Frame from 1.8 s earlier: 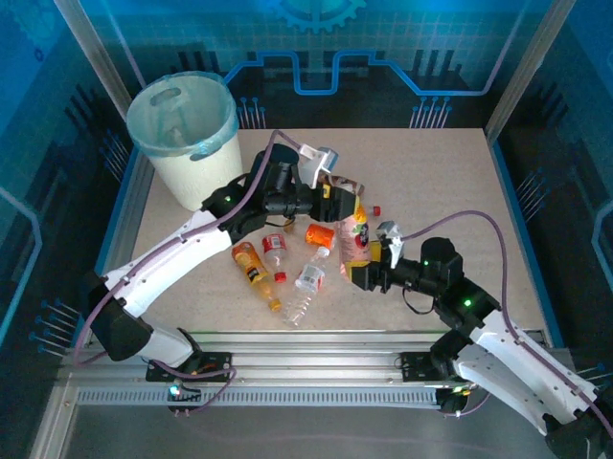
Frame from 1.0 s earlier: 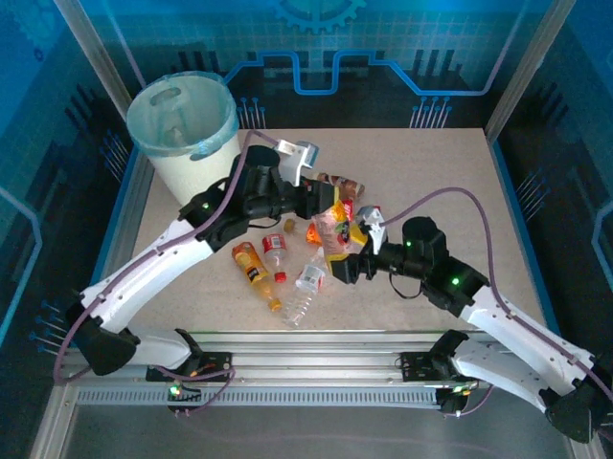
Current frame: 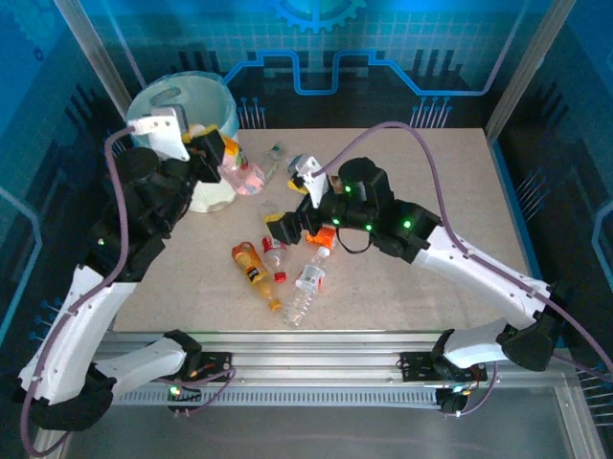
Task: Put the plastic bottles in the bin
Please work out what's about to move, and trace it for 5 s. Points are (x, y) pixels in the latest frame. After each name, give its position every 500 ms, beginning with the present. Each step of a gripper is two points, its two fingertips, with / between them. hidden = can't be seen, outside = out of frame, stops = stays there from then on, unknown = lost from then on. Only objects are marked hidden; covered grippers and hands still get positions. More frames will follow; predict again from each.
pink-label plastic bottle: (233, 164) (202, 93) (183, 107) (187, 130) (196, 136) (199, 138) (202, 140) (204, 144) stops
robot's left gripper: (201, 127)/(214, 127) (162, 51)/(177, 48) (148, 74)/(159, 70) (174, 107)/(184, 104) (186, 118)/(195, 115) (195, 134)/(204, 132) (173, 100)/(200, 93) (191, 111)/(223, 113) (256, 215)/(277, 238) (264, 249)/(277, 283) (261, 252)/(274, 287)
robot's right gripper: (267, 218)/(289, 186) (251, 167)/(282, 145) (230, 161)/(259, 149) (214, 173)/(241, 164) (223, 185)/(251, 176) (225, 180)/(252, 171) (226, 176)/(255, 166) (273, 199)/(301, 184) (312, 278)/(329, 249) (296, 302)/(327, 288) (287, 303)/(321, 295)

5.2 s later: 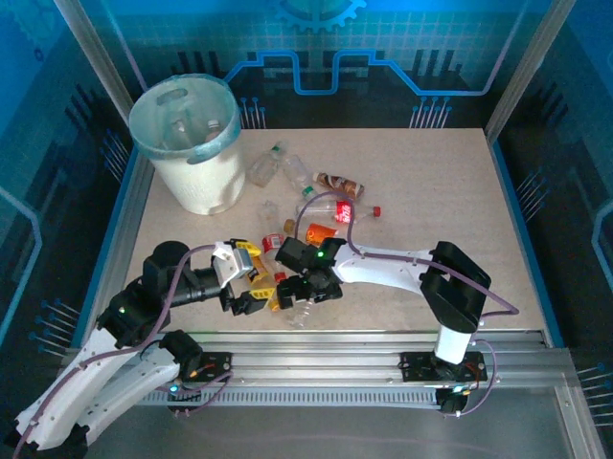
clear water bottle with white cap: (306, 288) (307, 289) (321, 287) (319, 266) (312, 227) (306, 226) (302, 225) (298, 214) (272, 156) (215, 90) (179, 114)
robot's left gripper: (261, 253)/(274, 288) (261, 253)/(274, 288) (260, 248)/(275, 284) (265, 205)/(290, 222) (278, 183)/(300, 183) (285, 183)/(296, 183) (284, 183)/(292, 183) (282, 180)/(289, 181) (240, 118)/(249, 117) (162, 38)/(174, 34) (141, 78)/(152, 75)
robot's right gripper: (289, 302)/(323, 296) (298, 303)/(328, 298) (313, 304)/(335, 299) (319, 291)/(339, 282) (315, 257)/(333, 244) (305, 252)/(323, 237) (302, 253)/(320, 238) (298, 257)/(322, 235) (297, 232)/(327, 206) (263, 183)/(295, 154) (262, 169)/(291, 147)

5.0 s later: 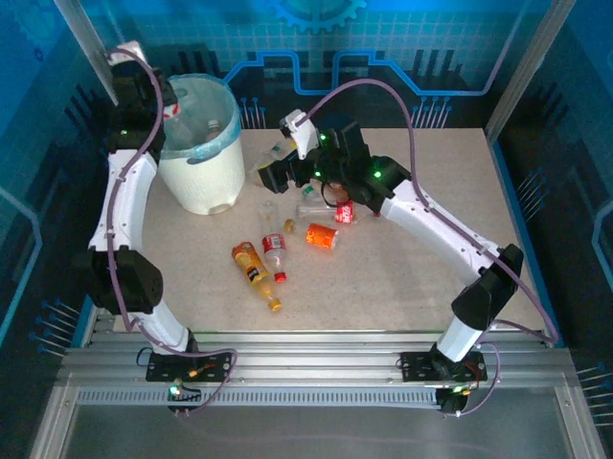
clear water bottle with white cap: (179, 114) (192, 134) (194, 138) (195, 142) hidden hidden hidden hidden (199, 141) stops
robot's left gripper: (140, 77)/(152, 74) (167, 97)/(178, 95) (180, 118)/(189, 117) (173, 115)/(193, 112) (165, 78)/(173, 75) (191, 89)/(203, 86) (284, 111)/(305, 128) (371, 195)/(381, 218) (377, 208)/(385, 227) (376, 205)/(383, 225) (373, 205)/(378, 224)
robot's right gripper: (262, 169)/(291, 146) (258, 176)/(285, 158) (256, 175)/(282, 158) (251, 178)/(277, 161) (251, 180)/(277, 164) (258, 185)/(285, 165) (337, 180)/(365, 183) (399, 193)/(420, 212) (414, 233)/(433, 253) (412, 234)/(430, 254) (410, 237)/(429, 256)

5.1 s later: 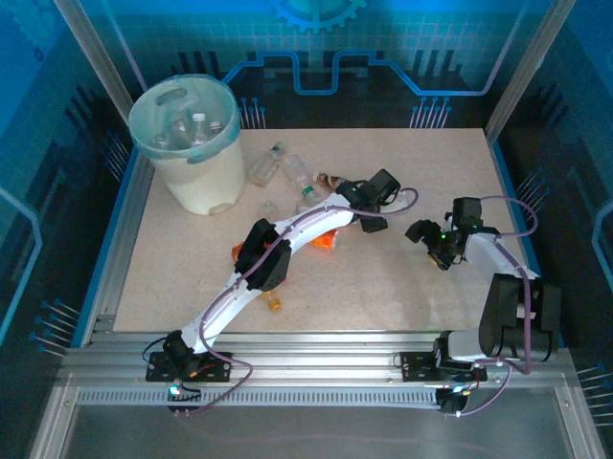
Coca-Cola bottle with red cap: (337, 211) (343, 216) (347, 220) (347, 221) (348, 220) (349, 220) (353, 214) (363, 196) (373, 179) (368, 176) (364, 178)
orange-label bottle with gold cap: (315, 234) (313, 244) (306, 254) (302, 256) (301, 256) (301, 256) (302, 255) (306, 252) (310, 249) stops
robot's left gripper: (372, 205)/(377, 222) (372, 209)/(374, 213) (379, 194)/(384, 205) (375, 188)/(386, 207) (368, 199)/(380, 216) (375, 204)/(379, 210) (385, 181)/(390, 187) (393, 132)/(401, 136) (383, 128)/(392, 130) (364, 120)/(384, 123) (362, 129)/(370, 130)
robot's right gripper: (410, 237)/(428, 255) (410, 234)/(429, 253) (411, 230)/(430, 249) (411, 228)/(430, 246) (409, 227)/(428, 245) (405, 228)/(425, 245) (407, 218)/(426, 236) (385, 198)/(408, 204) (355, 194)/(380, 190) (351, 187)/(363, 184) (347, 194)/(358, 188)

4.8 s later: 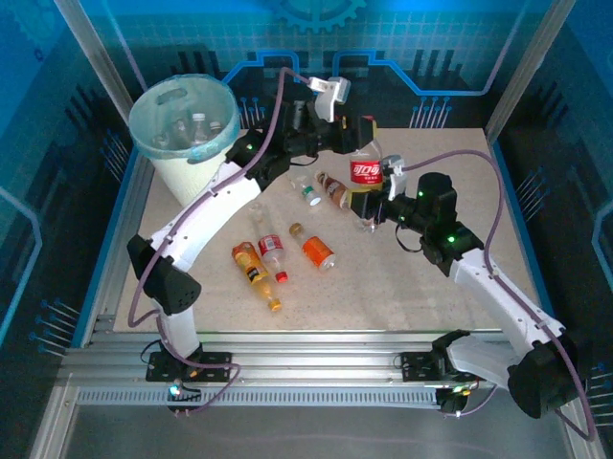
Coca-Cola bottle with red cap: (366, 178) (359, 179) (278, 119) (151, 105) (168, 132) (178, 144) (183, 146) (184, 145) (187, 144) hidden hidden
robot's left gripper: (360, 125)/(374, 127) (354, 129)/(361, 130) (238, 64)/(248, 62) (113, 55)/(125, 51) (145, 98)/(156, 96) (166, 113)/(175, 111) (168, 114)/(176, 112) (171, 112)/(180, 111) (145, 84)/(167, 77) (190, 69)/(213, 69) (274, 113)/(296, 120)
robot's right gripper: (349, 191)/(360, 185) (342, 196)/(359, 186) (313, 165)/(338, 146) (273, 178)/(295, 154) (283, 188)/(306, 165) (288, 192)/(312, 170) (290, 194)/(314, 173) (290, 194)/(314, 173) (286, 193)/(310, 172) (282, 195)/(307, 175) (313, 190)/(340, 179)

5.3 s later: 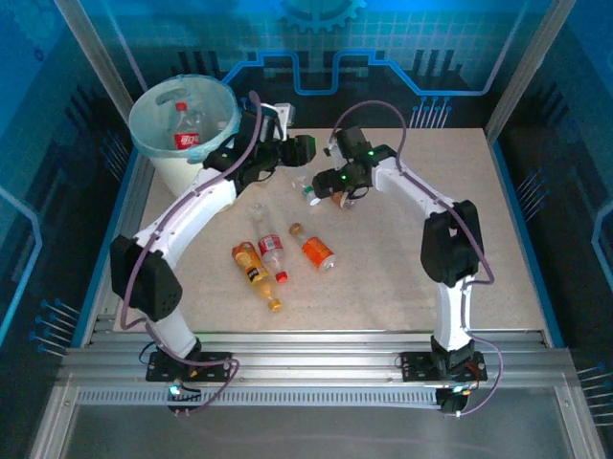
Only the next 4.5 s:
brown-label coffee bottle: (336, 192) (336, 191) (334, 189) (333, 188) (332, 185) (327, 181) (322, 177) (316, 172) (310, 178) (308, 181)
robot's left gripper: (291, 145)/(311, 145) (308, 160)/(327, 157) (313, 155)/(332, 153) (315, 153)/(335, 151) (311, 146)/(331, 145) (314, 148)/(335, 149) (314, 146)/(338, 147) (303, 128)/(323, 126) (299, 135)/(313, 132) (294, 148)/(308, 144)
robot's right gripper: (320, 190)/(347, 182) (328, 205)/(353, 197) (333, 208)/(356, 201) (328, 207)/(353, 202) (318, 186)/(344, 184) (330, 200)/(347, 200) (338, 202)/(354, 200) (309, 192)/(322, 180) (304, 194)/(316, 181) (303, 202)/(315, 189)

